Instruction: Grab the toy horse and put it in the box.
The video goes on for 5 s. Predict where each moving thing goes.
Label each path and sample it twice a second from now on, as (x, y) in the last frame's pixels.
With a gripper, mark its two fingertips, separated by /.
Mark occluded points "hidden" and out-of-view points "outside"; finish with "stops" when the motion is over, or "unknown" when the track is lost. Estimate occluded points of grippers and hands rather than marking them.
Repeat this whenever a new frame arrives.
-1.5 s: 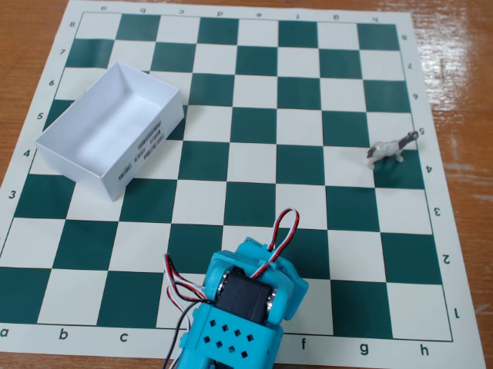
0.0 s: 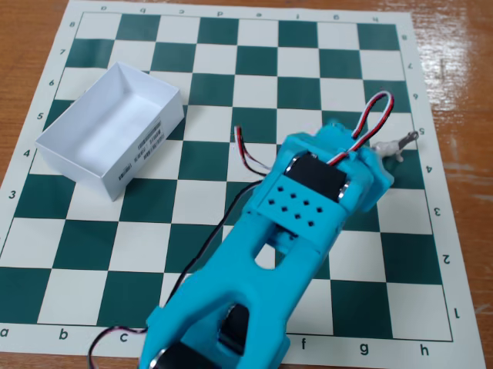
gripper: (310, 255)/(310, 256) (310, 252)/(309, 252) (325, 238)/(322, 239) (344, 227)/(331, 235) (341, 228)/(328, 237) (344, 229)/(331, 238) (352, 227)/(347, 231) (345, 217)/(340, 221) (266, 199)/(263, 205) (196, 200)/(195, 207) (156, 184)/(156, 191)

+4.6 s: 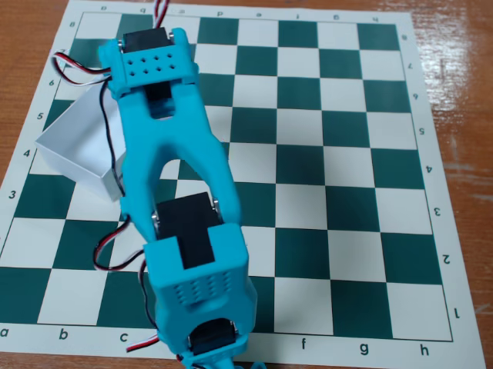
gripper: (183, 196)/(183, 203) (153, 184)/(153, 190) (163, 208)/(162, 216) (171, 212)/(166, 235) (198, 209)/(198, 210) (234, 307)/(234, 307) outside outside outside outside outside

